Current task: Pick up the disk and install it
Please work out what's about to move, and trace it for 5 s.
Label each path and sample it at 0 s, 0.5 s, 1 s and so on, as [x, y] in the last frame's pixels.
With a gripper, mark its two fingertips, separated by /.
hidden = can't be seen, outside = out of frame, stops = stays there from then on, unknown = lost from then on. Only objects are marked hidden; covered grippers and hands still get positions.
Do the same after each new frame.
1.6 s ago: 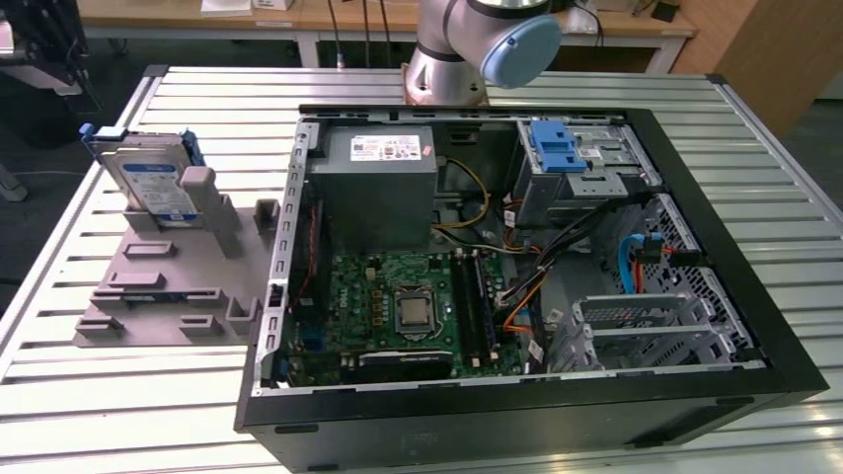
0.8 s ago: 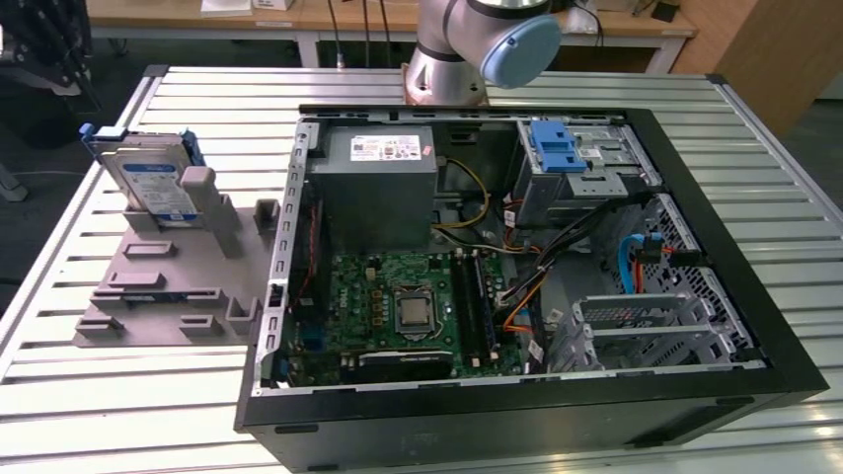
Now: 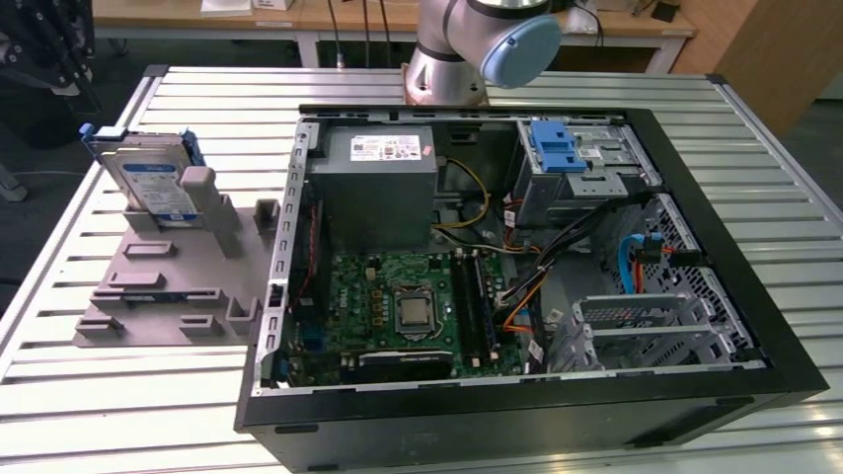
gripper: [94, 113]/[94, 113] [94, 113]/[94, 113] [94, 113]/[94, 113] [94, 113]/[94, 113] [96, 111]/[92, 116] [97, 108]/[90, 118] [99, 106]/[88, 120] [101, 104]/[86, 122] [102, 101]/[84, 123] [103, 97]/[81, 125] [105, 93]/[78, 127]

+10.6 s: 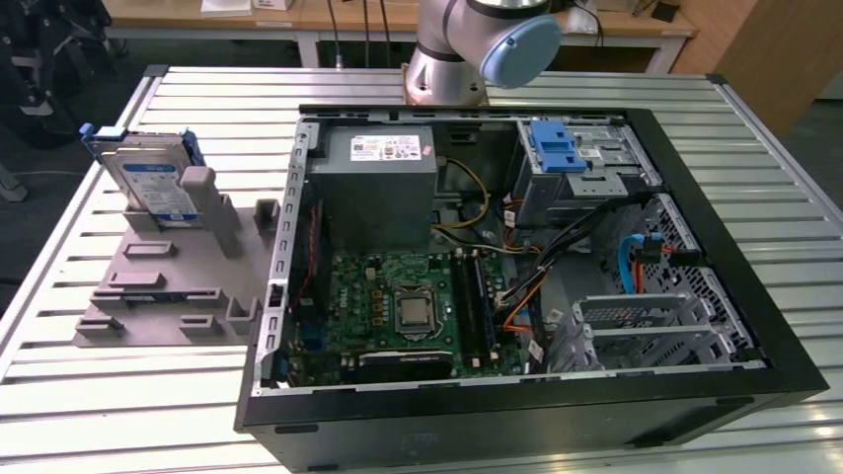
gripper: [111, 83]/[71, 133] [114, 88]/[74, 138] [115, 89]/[75, 139] [115, 90]/[75, 139] [117, 90]/[78, 140] [118, 92]/[80, 142] [119, 93]/[81, 143] [121, 95]/[83, 145] stops

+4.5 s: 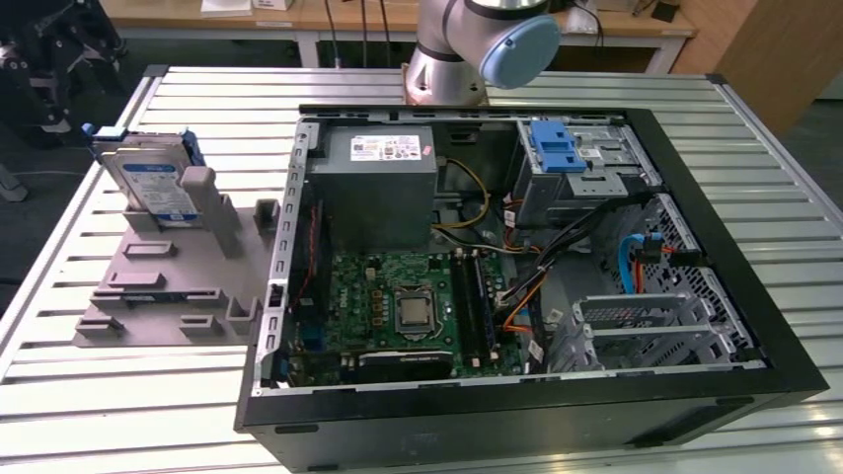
gripper: [121, 102]/[87, 148] [120, 102]/[86, 147] [121, 101]/[86, 146] [122, 102]/[86, 148] [123, 105]/[87, 151] [123, 106]/[88, 151] [124, 107]/[88, 152] [126, 112]/[92, 157] [128, 115]/[94, 160] stops

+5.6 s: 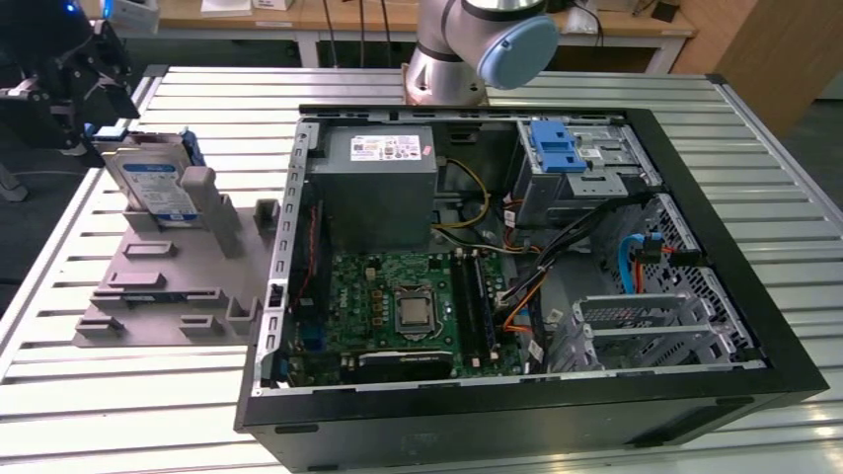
gripper: [132, 122]/[100, 168] [133, 124]/[101, 169] [133, 127]/[102, 172] [133, 132]/[104, 175] [134, 136]/[107, 176] [136, 140]/[112, 176] [136, 145]/[115, 177] stops

